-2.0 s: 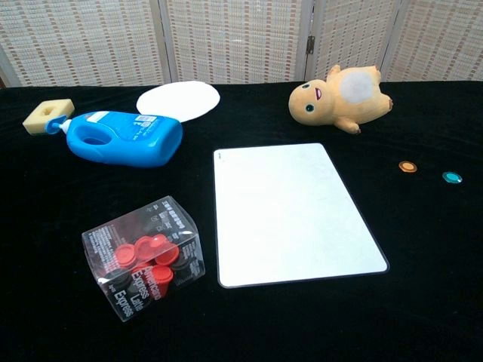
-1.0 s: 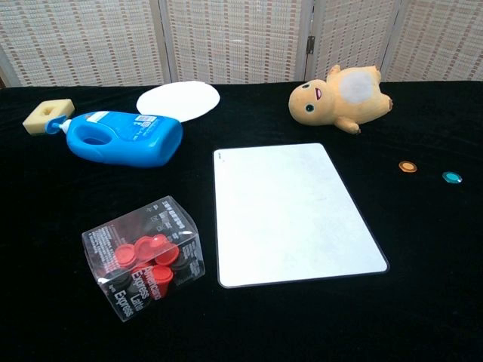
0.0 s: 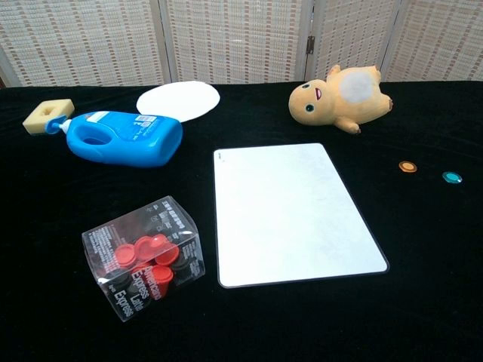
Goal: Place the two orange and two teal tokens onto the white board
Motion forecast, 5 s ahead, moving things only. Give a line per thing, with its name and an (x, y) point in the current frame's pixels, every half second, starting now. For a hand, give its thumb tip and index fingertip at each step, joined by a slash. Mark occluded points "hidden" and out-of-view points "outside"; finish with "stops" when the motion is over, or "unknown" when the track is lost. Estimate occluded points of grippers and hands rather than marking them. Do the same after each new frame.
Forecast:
orange round token: hidden hidden hidden hidden (359, 220) (296, 232) (294, 243) stops
right robot hand: outside outside outside outside (368, 229)/(346, 215) (305, 241)/(285, 228) (341, 205)/(300, 157) (417, 166)/(393, 139) (415, 171)/(400, 155) (416, 174)/(404, 160) (414, 174)/(401, 160)

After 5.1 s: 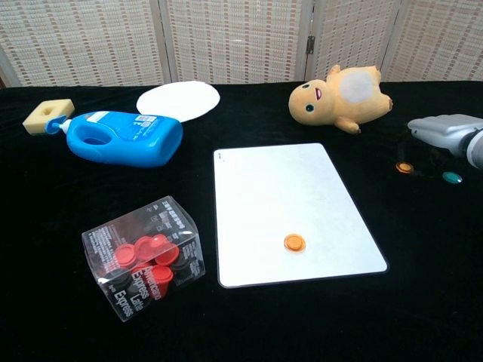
orange round token: (405, 167) (391, 174) (355, 204) (329, 231) (327, 238) (327, 243) stops
right robot hand: (414, 173)/(401, 160) (400, 180)/(385, 166) (365, 212)/(346, 197) (340, 238)/(319, 224) (340, 241)/(311, 221) (373, 210)/(339, 183) (440, 169)/(417, 146) (463, 178)/(445, 160) (462, 183)/(446, 169) (458, 184)/(443, 170) (456, 181)/(440, 167)

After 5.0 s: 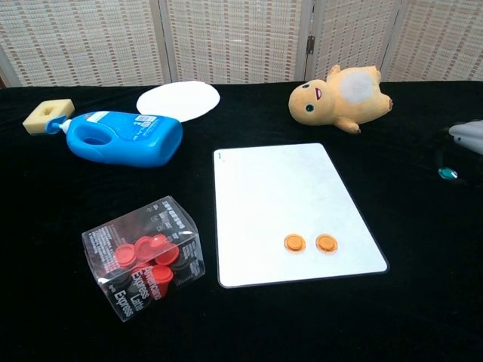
teal round token: (448, 173) (361, 170) (299, 188) (282, 195) (279, 202) stops
right robot hand: (456, 181)/(440, 167) (366, 179)/(350, 166) (305, 197)/(289, 185) (290, 197)/(268, 178) (336, 179)/(308, 153) outside outside outside outside outside outside

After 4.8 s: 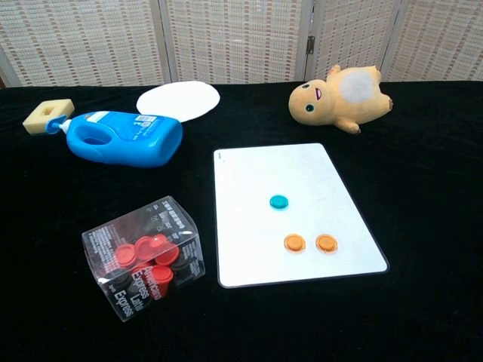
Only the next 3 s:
teal round token: hidden (426, 174) (324, 189) (306, 192) (304, 195) (303, 200) (303, 200)
right robot hand: outside (434, 183)/(416, 168) (330, 198)/(315, 186) (312, 201)/(298, 189) (310, 203)/(296, 191) (309, 200)/(288, 179) (402, 130)/(372, 86)

